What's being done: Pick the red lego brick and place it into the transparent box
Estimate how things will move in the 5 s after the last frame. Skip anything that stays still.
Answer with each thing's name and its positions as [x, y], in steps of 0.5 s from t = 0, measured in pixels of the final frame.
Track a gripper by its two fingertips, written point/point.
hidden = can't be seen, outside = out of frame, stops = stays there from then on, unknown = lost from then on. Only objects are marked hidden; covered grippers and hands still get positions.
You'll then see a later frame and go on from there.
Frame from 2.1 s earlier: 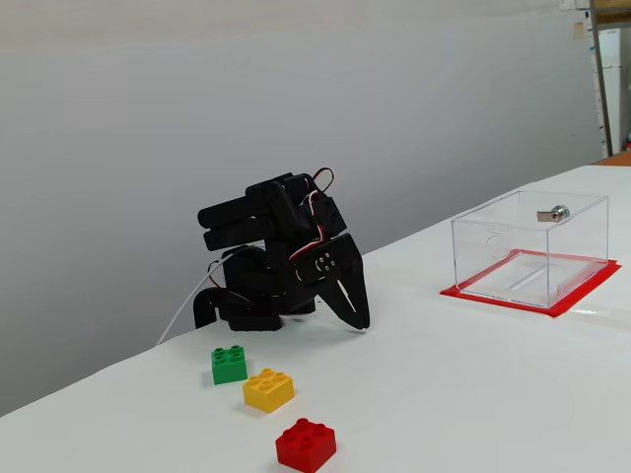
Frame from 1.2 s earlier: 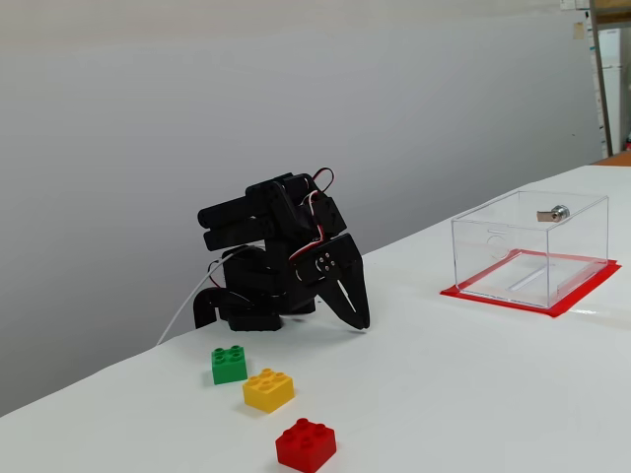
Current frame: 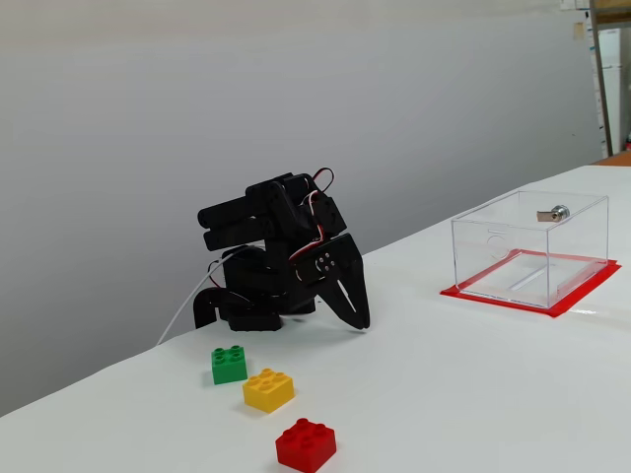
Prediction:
gripper: [360, 322]/[360, 322] [368, 298]/[368, 298] [356, 268]/[356, 268] [336, 279]/[336, 279] [321, 308]/[321, 308] [310, 363]/[310, 363] [314, 374]/[280, 380] [316, 385]/[256, 400] [316, 413]/[252, 429] [308, 423]/[240, 440] [326, 419]/[263, 438]

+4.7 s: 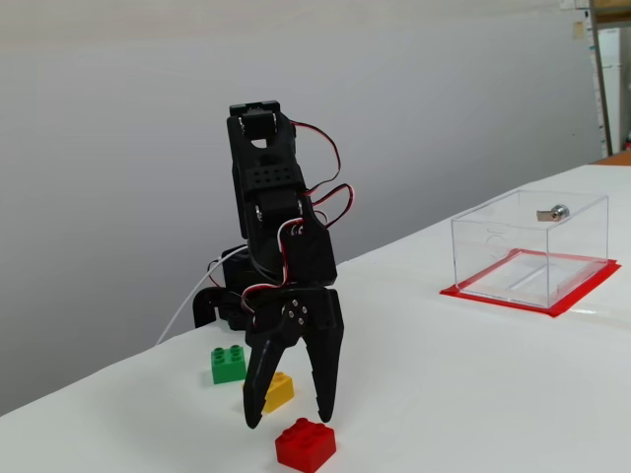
red lego brick: [306, 445] [306, 445] [306, 445] [306, 445] [308, 442] [311, 435] [328, 403] [365, 333] [401, 263] [445, 213] [491, 178]
gripper: [315, 422]/[248, 439] [325, 426]/[261, 447] [329, 439]/[264, 461] [321, 444]/[255, 465] [320, 442]/[255, 465] [319, 446]/[284, 459] [319, 446]/[293, 455] [340, 375]/[310, 381] [387, 286]/[358, 294] [461, 239]/[439, 248] [507, 201]/[499, 209]

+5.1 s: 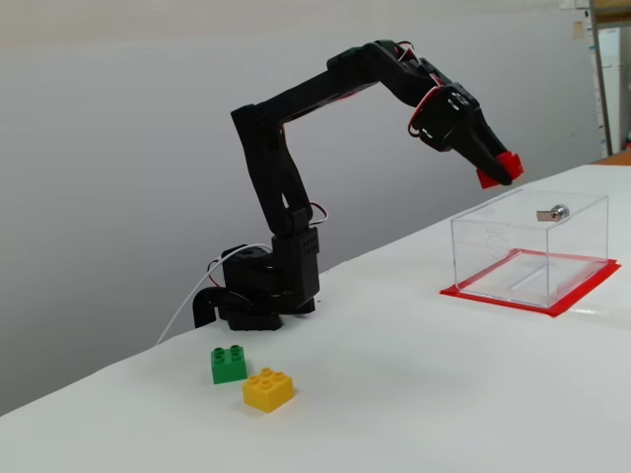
red lego brick: [500, 169] [511, 149] [508, 171] [518, 182] [524, 181] [519, 230] [515, 263] stops
gripper: [513, 191]/[507, 198] [517, 165]/[520, 169] [506, 179]/[514, 183] [510, 193]/[519, 197] [514, 195]/[524, 199] [516, 190]/[531, 196] [515, 189]/[516, 189] [522, 178]/[522, 178] [508, 120]/[508, 120] [447, 91]/[447, 91] [386, 100]/[386, 100]

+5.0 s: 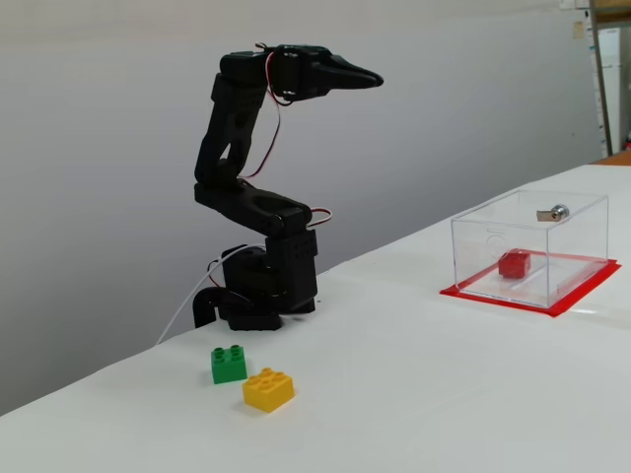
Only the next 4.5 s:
gripper: [386, 100]/[386, 100] [375, 166]/[375, 166] [384, 242]/[384, 242] [381, 301]/[381, 301] [373, 321]/[373, 321] [359, 323]/[359, 323] stops

